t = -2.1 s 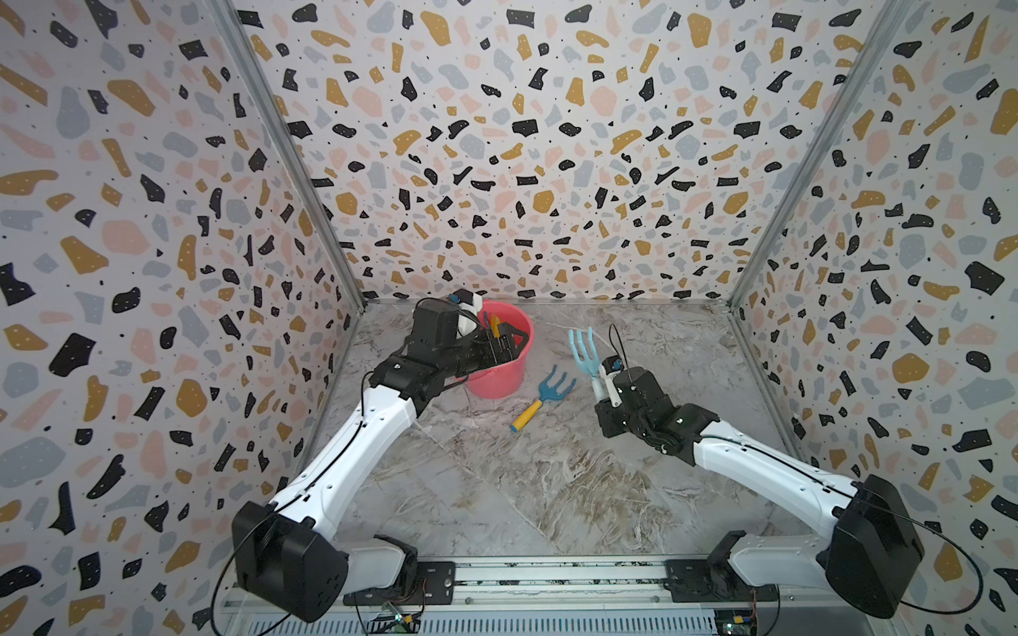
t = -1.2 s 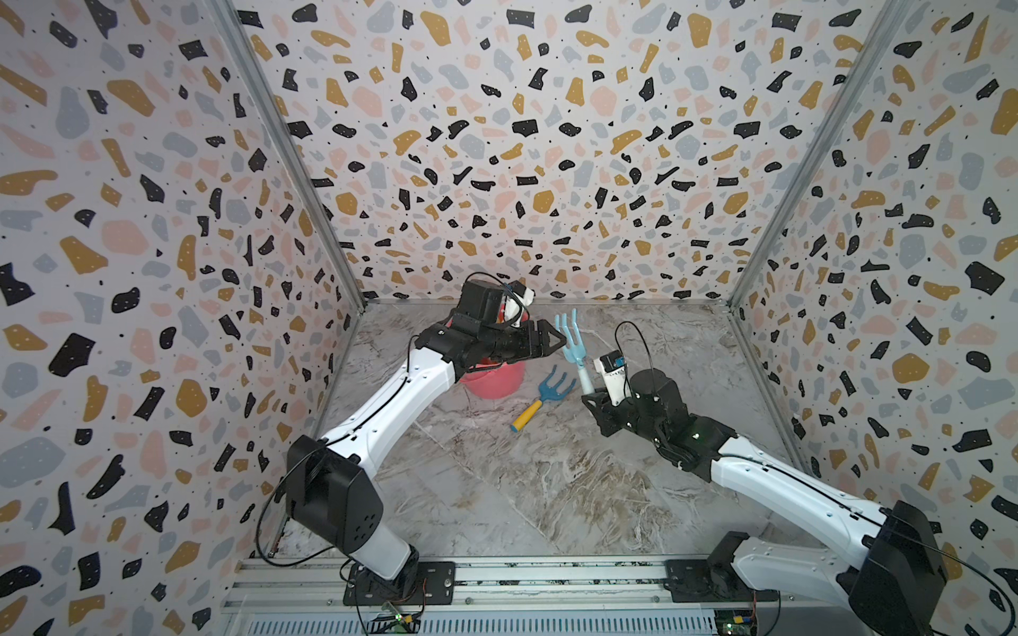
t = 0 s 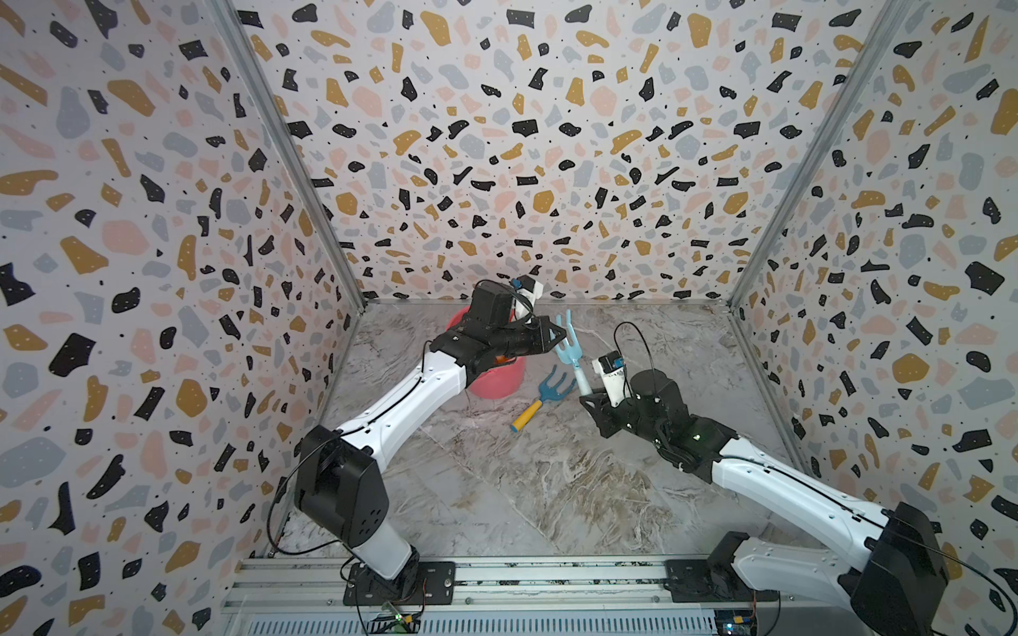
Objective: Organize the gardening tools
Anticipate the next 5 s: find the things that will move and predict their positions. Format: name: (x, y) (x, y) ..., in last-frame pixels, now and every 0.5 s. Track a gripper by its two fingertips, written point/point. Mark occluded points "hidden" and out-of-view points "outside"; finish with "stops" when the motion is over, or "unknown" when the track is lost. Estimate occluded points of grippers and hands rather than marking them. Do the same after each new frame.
light blue hand fork with white handle: (576, 355) (565, 350) (513, 319) (484, 299) (468, 287) (470, 286) (475, 304) (477, 319) (478, 333) (479, 343) (477, 343)
robot's left gripper: (565, 335)/(567, 335) (551, 322)/(553, 322) (492, 286)/(496, 287) (462, 272)/(465, 272) (449, 264)/(452, 265) (452, 263)/(455, 263) (460, 280)/(463, 281) (464, 298)/(467, 298) (466, 311)/(474, 312) (457, 308)/(489, 310) (441, 303)/(482, 303)
robot's right gripper: (580, 399)/(588, 395) (576, 404)/(599, 392) (582, 401)/(619, 387) (587, 397)/(627, 389) (587, 400)/(627, 399) (584, 408)/(622, 410) (582, 410)/(617, 411) (566, 413)/(601, 413) (542, 405)/(578, 403) (533, 406)/(568, 404) (530, 410)/(565, 407)

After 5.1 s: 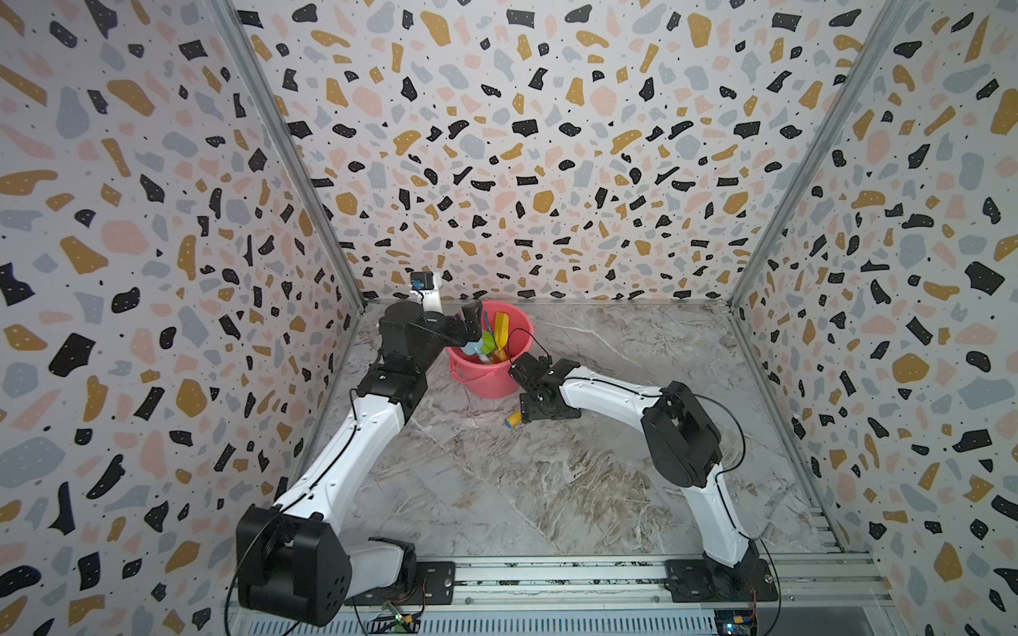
blue hand rake with yellow handle: (542, 401) (541, 401) (541, 400) (541, 399) (542, 399) (542, 402) (550, 409) (557, 413) (565, 413) (568, 391) (561, 367)
robot's left gripper: (439, 304)/(480, 304) (432, 308)/(475, 306) (428, 309)/(472, 308) (428, 308)/(471, 307) (426, 313)/(470, 311) (422, 314)/(467, 312) (421, 314)/(466, 311) (419, 319)/(464, 314) (422, 339)/(466, 332) (438, 339)/(478, 330) (469, 337)/(501, 327)
robot's right gripper: (531, 413)/(566, 410) (543, 421)/(576, 416) (565, 424)/(600, 418) (555, 416)/(595, 413) (523, 406)/(561, 408) (523, 404)/(560, 406) (542, 420)/(574, 417) (549, 427)/(562, 424) (563, 433)/(572, 431) (574, 415)/(584, 412) (573, 400)/(583, 397)

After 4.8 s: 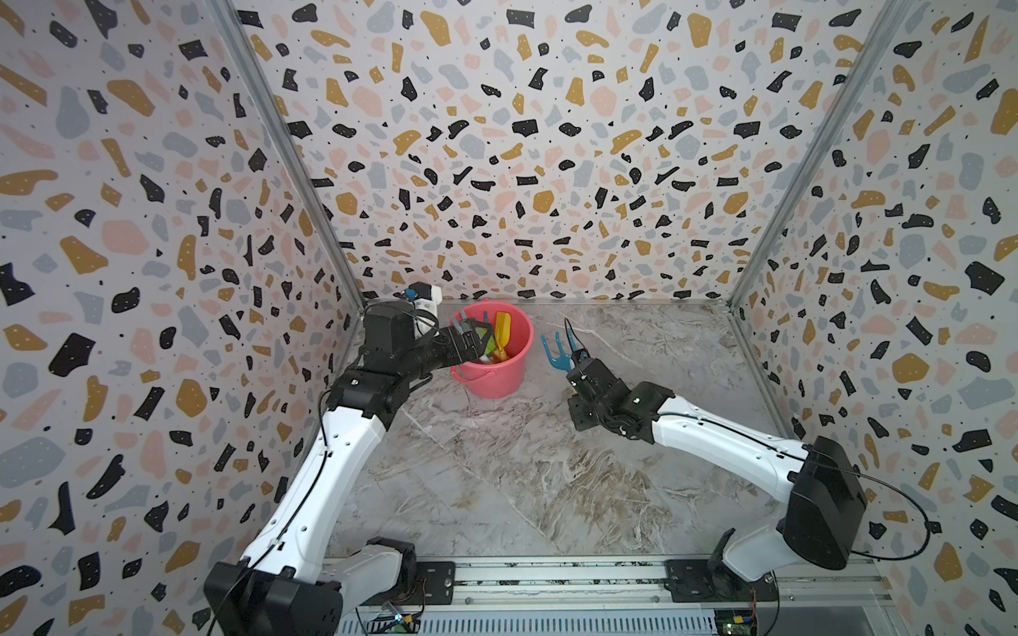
blue hand rake with yellow handle: (566, 369) (553, 365) (539, 360) (530, 354) (527, 344) (506, 315) (472, 301) (480, 331) (482, 334) stops
robot's left gripper: (456, 337)/(491, 328) (493, 343)/(525, 335) (505, 348)/(533, 341) (519, 333)/(526, 331) (524, 324)/(526, 324) (497, 291)/(500, 291) (465, 275)/(468, 275) (478, 315)/(481, 316) (467, 322)/(498, 325) (430, 310)/(475, 311) (412, 373)/(457, 374)
robot's right gripper: (576, 404)/(587, 401) (561, 395)/(571, 391) (544, 393)/(554, 388) (535, 388)/(544, 383) (535, 384)/(544, 379) (545, 381)/(585, 363) (583, 382)/(628, 367) (599, 383)/(645, 371) (609, 381)/(656, 371) (634, 375)/(684, 372) (681, 390)/(731, 394)

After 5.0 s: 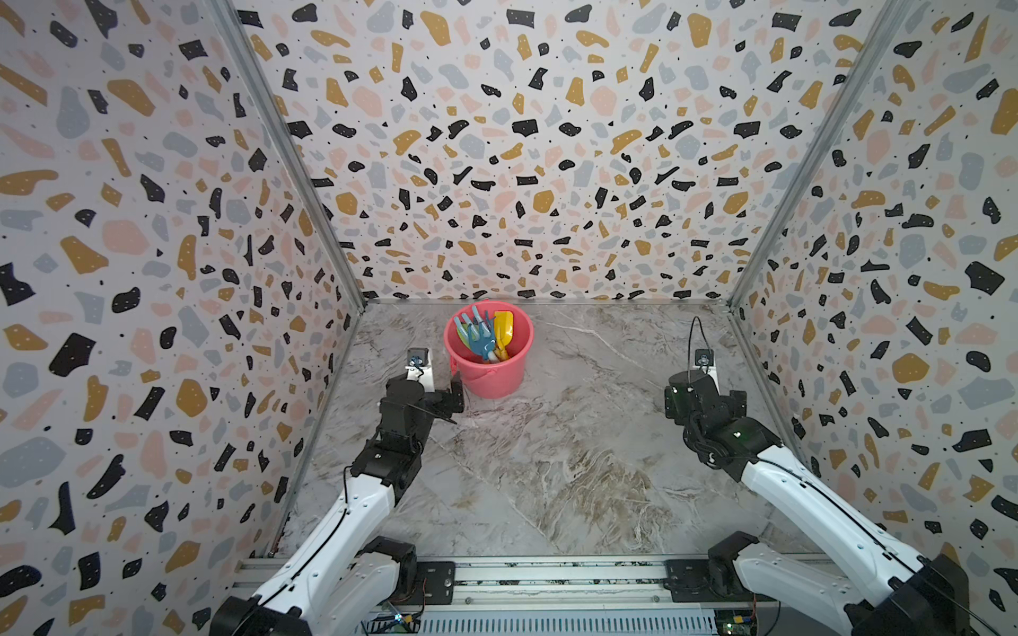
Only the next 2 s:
robot's left gripper: (412, 373)/(457, 374) (405, 394)/(449, 394) (402, 401)/(444, 401) (413, 398)/(453, 400) (413, 398)/(453, 400)
robot's right gripper: (681, 390)/(731, 394) (691, 408)/(737, 413) (678, 406)/(721, 410) (676, 402)/(716, 404) (680, 395)/(720, 399)

